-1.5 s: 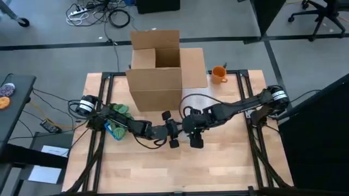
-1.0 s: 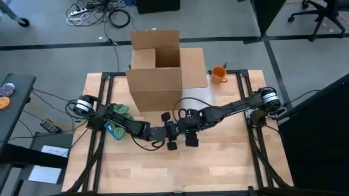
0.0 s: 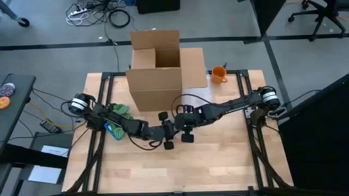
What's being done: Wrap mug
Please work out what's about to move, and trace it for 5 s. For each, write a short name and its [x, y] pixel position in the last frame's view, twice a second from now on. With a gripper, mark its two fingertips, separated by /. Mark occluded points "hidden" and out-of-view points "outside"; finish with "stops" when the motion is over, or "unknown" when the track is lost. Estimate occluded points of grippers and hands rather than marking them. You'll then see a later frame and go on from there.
bubble-wrapped mug: [182, 131] [181, 131] [179, 130] [178, 130] [178, 131] [178, 132] [180, 136] [184, 140] [187, 143] stops
left gripper: [180, 125]/[181, 130] [176, 125]/[177, 130] [173, 125]/[174, 131] [169, 126]/[170, 131] [170, 125]/[171, 131] [172, 125]/[174, 130] [177, 126]/[179, 132] [183, 127]/[184, 133] [181, 126]/[183, 132] [174, 125]/[176, 130] [178, 141]/[180, 147]
right gripper: [178, 129]/[178, 126] [176, 127]/[176, 123] [174, 124]/[174, 121] [173, 123]/[173, 119] [174, 127]/[174, 123] [176, 132]/[176, 129] [179, 137]/[179, 134] [182, 140]/[182, 137] [184, 142]/[183, 139] stops

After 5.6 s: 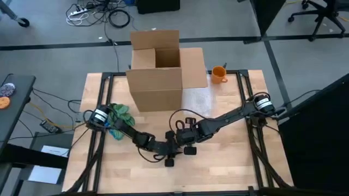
bubble-wrapped mug: [185, 142] [186, 140] [185, 138] [183, 136] [183, 136] [184, 136] stops
left gripper: [183, 146]/[183, 152] [181, 143]/[181, 148] [178, 140]/[178, 146] [174, 138]/[175, 144] [178, 133]/[181, 141] [182, 131]/[185, 137] [182, 131]/[182, 138] [181, 131]/[182, 138] [182, 130]/[184, 136] stops
right gripper: [182, 141]/[182, 138] [183, 140]/[183, 136] [182, 137]/[182, 134] [180, 135]/[180, 131] [180, 135]/[180, 132] [181, 135]/[181, 132] [186, 134]/[186, 128] [184, 135]/[184, 128] [185, 135]/[185, 127] stops

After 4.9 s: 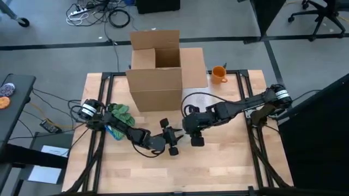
left gripper: [183, 130]/[184, 135] [182, 129]/[183, 135] [173, 126]/[175, 132] [177, 127]/[179, 133] [179, 125]/[181, 131] [179, 125]/[181, 130] [179, 124]/[182, 129] [180, 124]/[182, 128] [180, 124]/[182, 129] [177, 124]/[179, 130] [171, 129]/[173, 134]
right gripper: [188, 133]/[187, 126] [183, 133]/[183, 128] [180, 132]/[180, 128] [182, 132]/[182, 128] [184, 131]/[184, 127] [187, 130]/[188, 124] [191, 128]/[191, 121] [190, 130]/[191, 123] [186, 134]/[186, 127] [184, 134]/[184, 129] [183, 135]/[183, 131]

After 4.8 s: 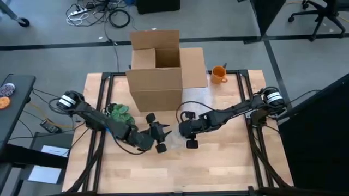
left gripper: [170, 125]/[172, 131] [173, 134]/[175, 139] [177, 126]/[178, 132] stops
right gripper: [183, 134]/[183, 131] [183, 135]/[183, 131] [185, 133]/[185, 130] [188, 133]/[189, 127] [190, 132]/[190, 125] [185, 134]/[186, 127] [189, 131]/[189, 123] [193, 127]/[193, 120] [192, 128]/[192, 121] [186, 133]/[186, 125] [186, 133]/[186, 126]

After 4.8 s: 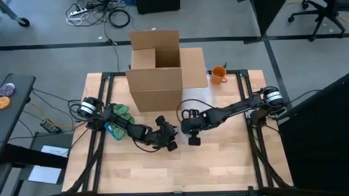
right gripper: [186, 133]/[186, 126] [185, 133]/[185, 127] [185, 134]/[185, 128] [184, 134]/[184, 128] [185, 134]/[185, 128] [189, 133]/[188, 126] [192, 138]/[190, 130] [192, 138]/[190, 130] [190, 137]/[189, 129] [188, 136]/[187, 128] [187, 135]/[185, 128]

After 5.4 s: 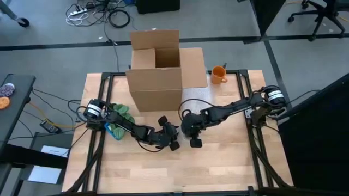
left gripper: [179, 126]/[179, 132] [178, 126]/[179, 131] [179, 127]/[180, 132] [179, 127]/[180, 132] [179, 127]/[180, 132] [179, 127]/[181, 132] [179, 127]/[180, 132] [178, 126]/[179, 132] [178, 124]/[179, 130] [167, 122]/[169, 128] [148, 95]/[151, 101]
right gripper: [187, 135]/[185, 128] [189, 134]/[188, 127] [189, 134]/[188, 127] [189, 134]/[188, 127] [190, 138]/[189, 129] [194, 143]/[193, 133] [188, 139]/[186, 129] [185, 136]/[184, 128] [185, 135]/[184, 129] [186, 140]/[185, 134] [189, 141]/[190, 134]

